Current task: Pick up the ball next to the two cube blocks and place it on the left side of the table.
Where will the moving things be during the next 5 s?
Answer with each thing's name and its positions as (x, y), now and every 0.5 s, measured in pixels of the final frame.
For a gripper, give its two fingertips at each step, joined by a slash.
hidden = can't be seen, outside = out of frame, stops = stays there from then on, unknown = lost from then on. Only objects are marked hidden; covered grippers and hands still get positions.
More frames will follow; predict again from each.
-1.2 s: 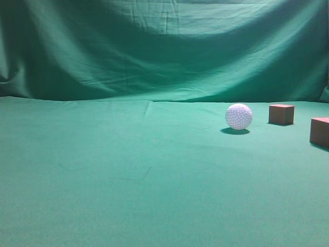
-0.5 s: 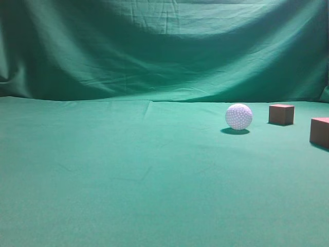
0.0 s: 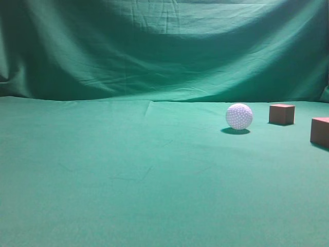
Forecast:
white dimpled ball: (239, 116) (239, 116) (239, 116) (239, 116) (239, 116) (222, 93) (112, 80) (4, 76) (7, 111) stops
robot's right gripper: outside outside outside (234, 60)/(264, 65) (218, 117)/(243, 116) (211, 106)/(225, 106) (69, 17)/(86, 24) outside/(1, 76) outside/(13, 99) outside outside

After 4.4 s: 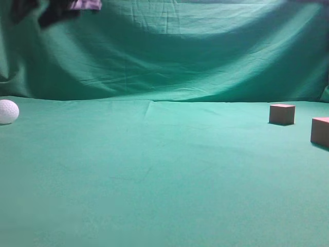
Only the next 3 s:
robot's right gripper: (11, 13)/(31, 17) outside outside outside stops

